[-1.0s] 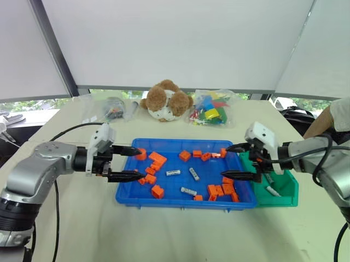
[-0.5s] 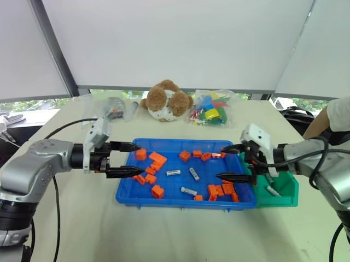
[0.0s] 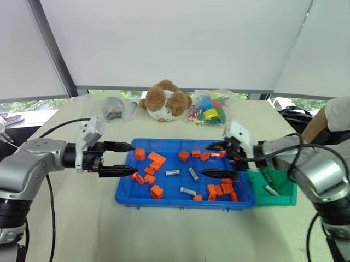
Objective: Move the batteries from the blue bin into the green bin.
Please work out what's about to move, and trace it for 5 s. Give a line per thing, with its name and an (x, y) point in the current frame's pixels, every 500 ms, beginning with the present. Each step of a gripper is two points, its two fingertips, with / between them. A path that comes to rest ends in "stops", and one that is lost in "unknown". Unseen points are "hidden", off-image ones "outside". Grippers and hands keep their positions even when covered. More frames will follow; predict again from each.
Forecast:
white AA battery: (173, 172) (173, 172) (203, 166) (233, 160) (258, 162) (259, 182) (259, 182) hidden hidden (261, 183) hidden
white AA battery: (189, 191) (189, 191) (189, 191) (189, 191) (189, 191) (189, 191) (189, 191) (189, 190) (211, 165) (246, 133) hidden
left gripper: (135, 148)/(138, 170) (135, 148)/(138, 171) (139, 149)/(142, 172) (143, 150)/(146, 173) (146, 150)/(149, 173) (149, 150)/(151, 173) stops
right gripper: (205, 148)/(200, 172) (176, 156)/(169, 176) (205, 155)/(199, 169) (234, 155)/(230, 163) (259, 159)/(254, 163) (235, 153)/(225, 173) (190, 169)/(189, 192) (185, 180)/(185, 195) (207, 162)/(206, 167) (235, 136)/(231, 142) (218, 147)/(212, 160)

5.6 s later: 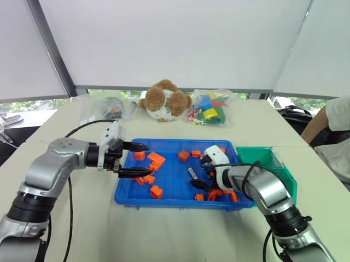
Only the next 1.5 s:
white AA battery: (194, 174) (222, 165) (258, 155) (269, 157)
right gripper: (199, 162)/(190, 181) (226, 158)/(218, 172) (259, 152)/(255, 158) (270, 156)/(266, 159)

